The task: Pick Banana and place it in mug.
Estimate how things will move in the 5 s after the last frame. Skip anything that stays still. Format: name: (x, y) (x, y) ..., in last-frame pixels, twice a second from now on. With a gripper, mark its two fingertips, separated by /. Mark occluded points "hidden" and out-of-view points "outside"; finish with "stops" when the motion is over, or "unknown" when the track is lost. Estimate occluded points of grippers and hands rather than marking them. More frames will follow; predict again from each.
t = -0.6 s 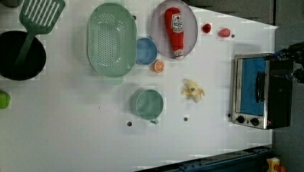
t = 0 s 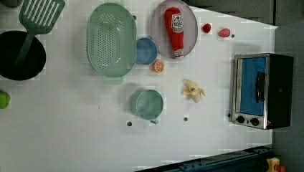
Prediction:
peeled toy banana: (193, 91) (193, 91) (193, 91) (193, 91) (191, 93) (191, 90) (208, 91) (237, 95) (274, 99) (243, 103) (181, 109)
black robot gripper: outside outside (207, 91)/(221, 99) (198, 89)/(206, 93) (190, 90)/(193, 92) (190, 88)/(191, 90) (206, 89)/(207, 91) (234, 92)/(235, 95) (271, 96)/(272, 98) (240, 100)/(241, 102) (179, 105)/(179, 108)

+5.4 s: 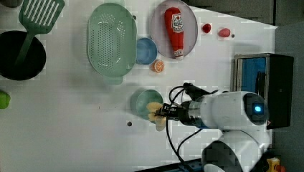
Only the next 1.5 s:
peeled toy banana: (157, 115) (152, 111) (146, 106) (146, 106)
black robot gripper: (156, 112)/(156, 115) (151, 108)/(153, 111) (153, 98)/(166, 110) (172, 93)/(189, 105)

